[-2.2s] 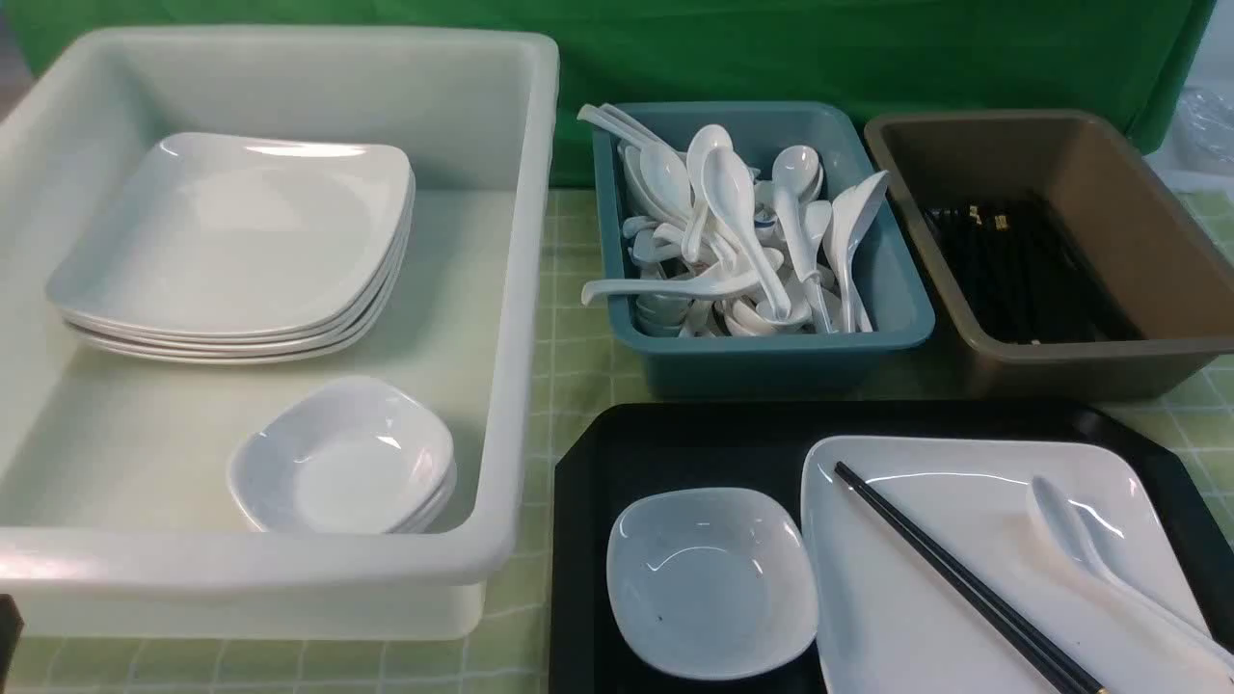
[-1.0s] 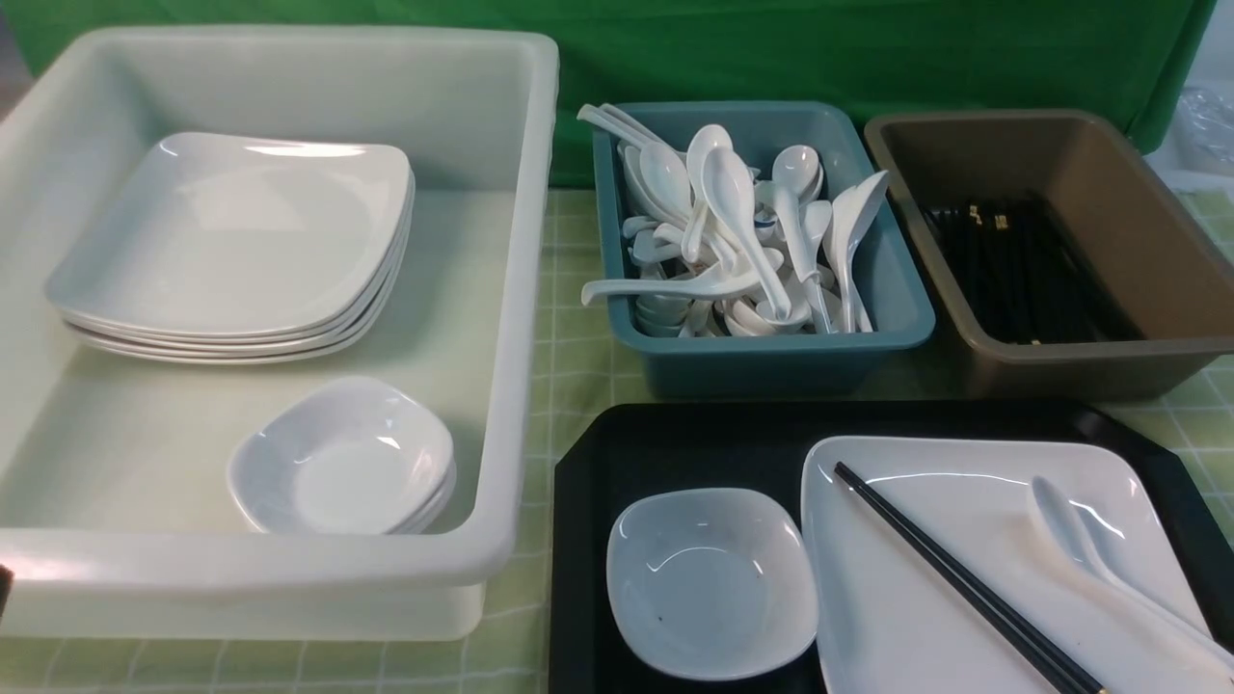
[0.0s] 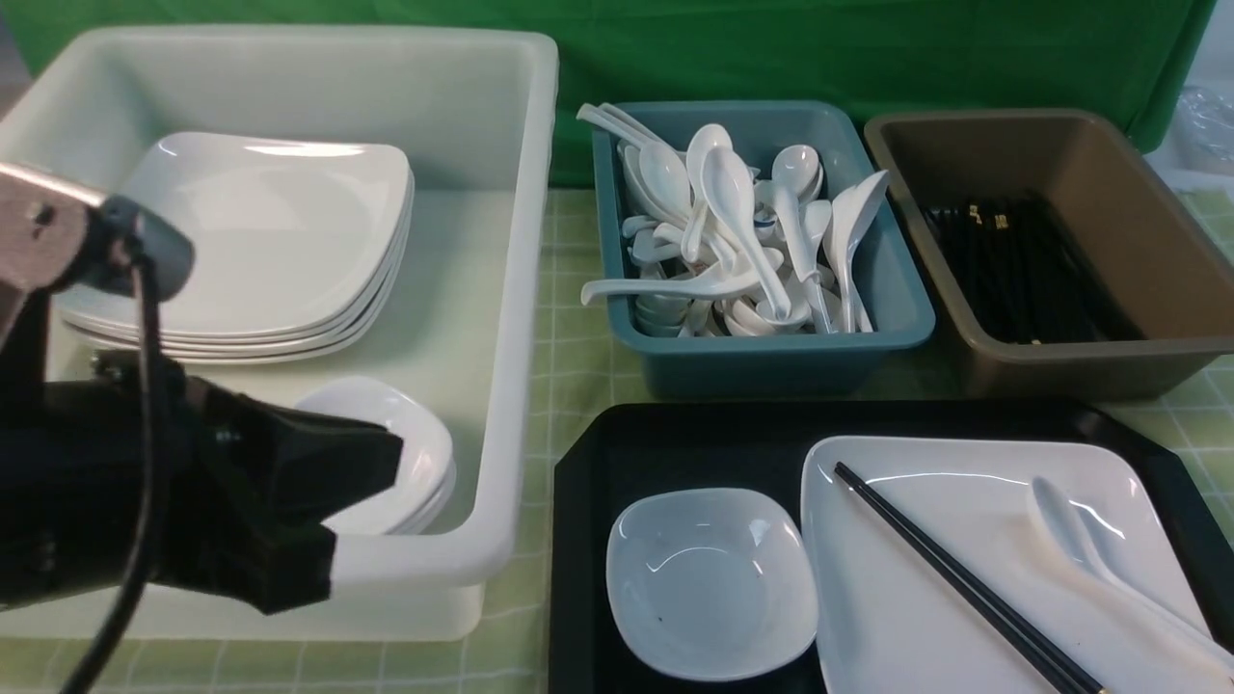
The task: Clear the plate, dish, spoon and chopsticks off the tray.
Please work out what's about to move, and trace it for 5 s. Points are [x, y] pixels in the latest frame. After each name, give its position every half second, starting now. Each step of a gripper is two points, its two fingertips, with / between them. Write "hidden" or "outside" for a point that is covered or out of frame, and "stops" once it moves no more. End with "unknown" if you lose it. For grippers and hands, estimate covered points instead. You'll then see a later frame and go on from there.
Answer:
black chopsticks: [976, 586] [976, 586] [976, 586] [976, 586] [976, 586] [978, 588] [971, 588] [985, 306] [1009, 254] [1023, 268] [1033, 280]
robot's left gripper: [372, 454]/[373, 455] [407, 400]/[410, 402] [341, 377]/[345, 381] [282, 450]/[285, 455] [290, 475]/[294, 480] [293, 489]/[297, 493] [294, 490]/[297, 494] [246, 331]/[250, 335] [215, 249]/[220, 253] [234, 297]/[238, 301] [258, 327]/[262, 331]
robot's right gripper: outside outside [1059, 601]/[1096, 579] [985, 657]/[1040, 619] [989, 668]/[1042, 628] [985, 654]/[1040, 614] [1007, 658]/[1027, 643] [974, 456]/[993, 443] [1045, 162]/[1080, 162] [1099, 367]/[1154, 347] [1108, 619]/[1169, 581]

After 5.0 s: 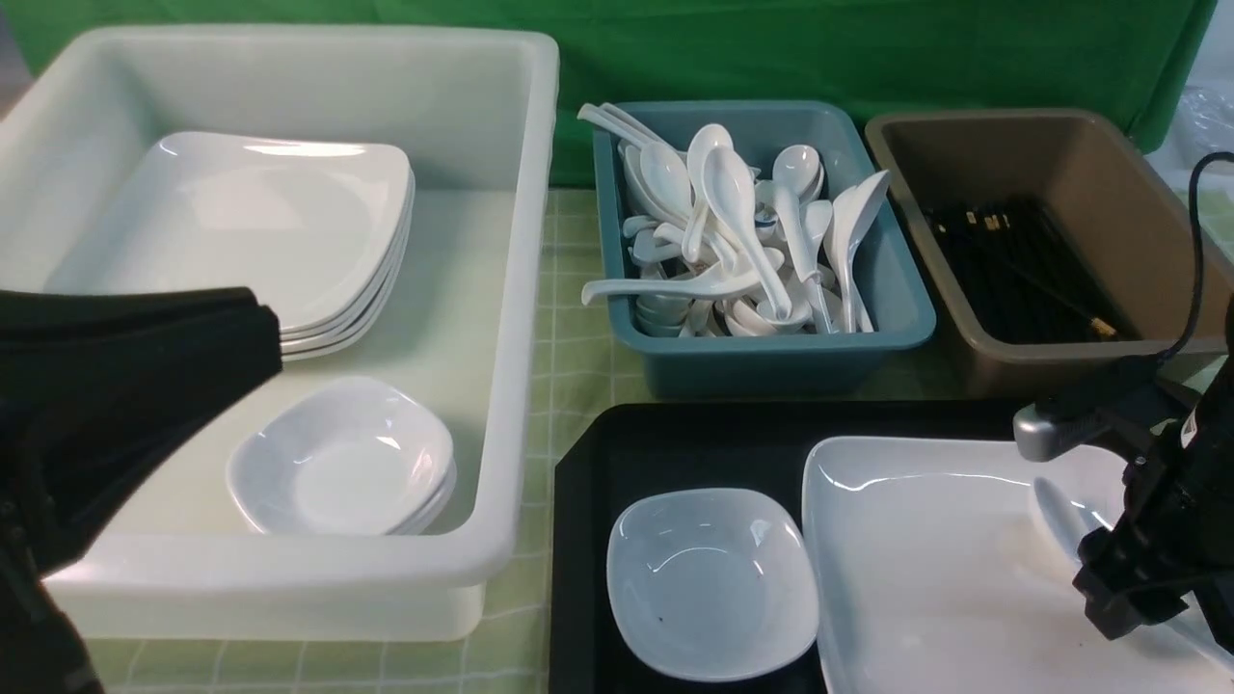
white soup spoon: [1116, 571] [1127, 576] [1000, 363] [845, 185] [812, 239] stops
small white dish: [712, 582] [712, 582] [712, 582] [712, 582] [712, 582] [711, 581] [709, 579] [707, 576] [611, 492] [374, 287] [347, 381]
robot's left gripper: [258, 327]/[262, 331] [271, 356]/[275, 361] [271, 357]/[275, 361] [263, 341]/[267, 345] [337, 444]/[340, 448] [498, 542]/[500, 547] [672, 656]/[675, 662] [746, 604]/[775, 683] [759, 620]/[763, 629] [422, 347]/[425, 351] [358, 455]/[364, 463]
robot's right gripper: [1108, 619]/[1169, 581] [1114, 631]/[1144, 611] [1141, 526]/[1164, 516] [800, 168]/[839, 164] [942, 310]/[975, 300] outside/[993, 680] [1116, 689]/[1148, 659] outside outside [1169, 575]/[1213, 545] [1117, 616]/[1158, 585]

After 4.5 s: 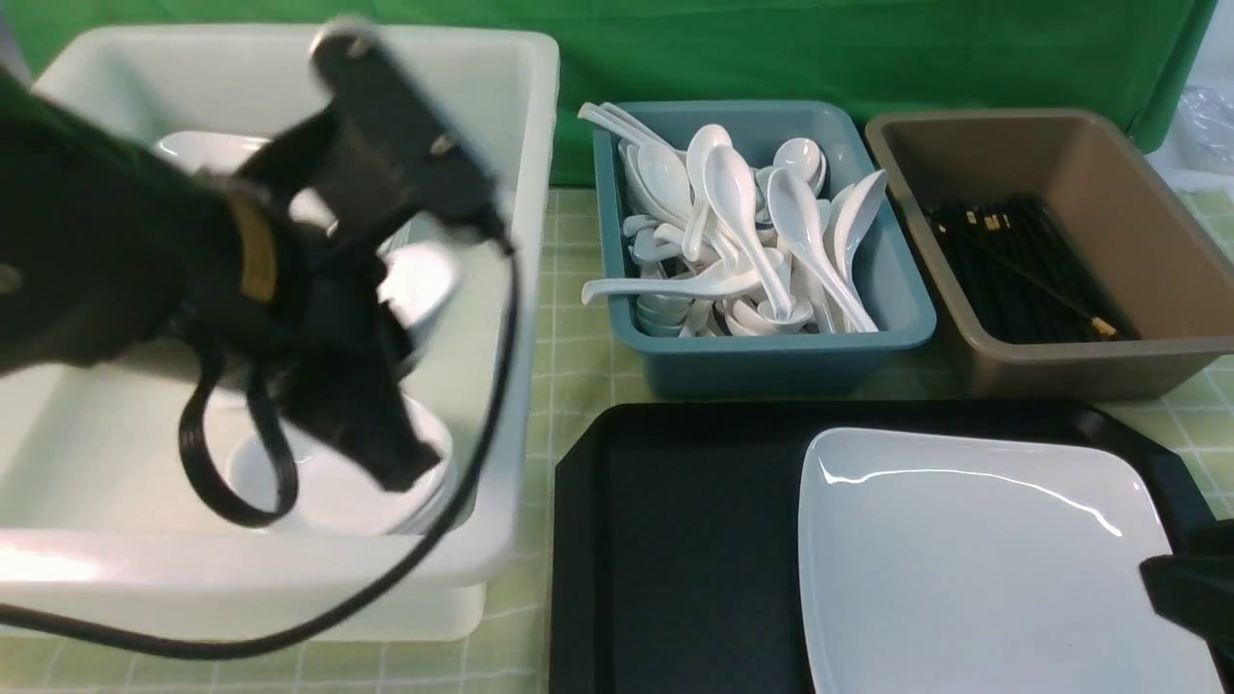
small white dish: [359, 274] [346, 388] [340, 450] stops
white square plate: [1001, 580] [1001, 580] [1001, 580] [1001, 580] [1001, 580] [1028, 602] [1010, 584] [809, 361] [383, 23] [181, 83] [185, 137]
robot's left gripper: [396, 359]/[399, 363] [359, 458]/[369, 468] [343, 310]/[442, 380] [203, 452]/[206, 454] [188, 478]/[191, 480] [190, 481]/[194, 486] [189, 486]/[193, 491] [127, 458]/[131, 463] outside outside outside
robot's right gripper: [1162, 576]/[1206, 546] [1115, 619]/[1156, 588] outside/[1061, 655] outside outside/[891, 692] outside [863, 613]/[872, 602] [820, 431]/[830, 418] [419, 60]/[422, 43] [253, 170]/[252, 159] [280, 285]/[280, 276]

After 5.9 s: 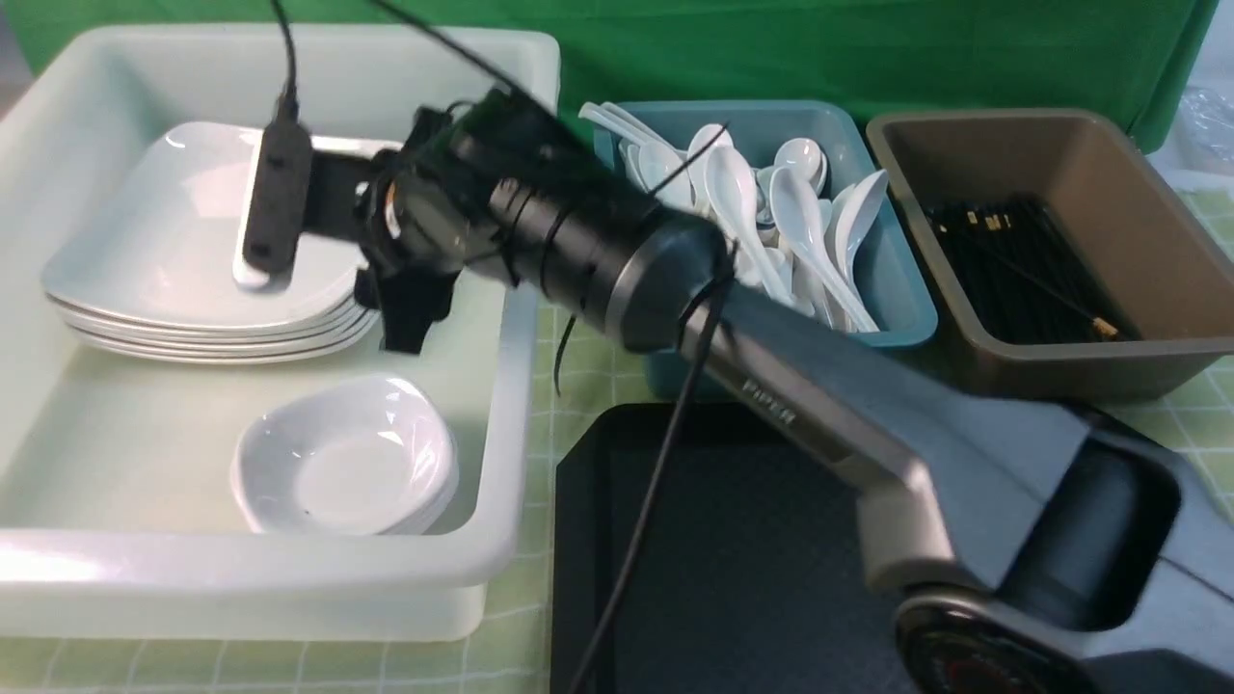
robot's left gripper: outside [129, 375]/[133, 381] [167, 373]/[172, 378] [164, 373]/[168, 377] [164, 373]/[168, 377] [166, 376]/[171, 380] [167, 376]/[171, 381] [164, 371]/[169, 376] outside [6, 619]/[10, 619] [5, 619]/[10, 619]
robot's right gripper: [384, 283]/[397, 211] [577, 45]/[580, 42] [946, 265]/[952, 259] [985, 258]/[999, 246] outside outside outside outside stops

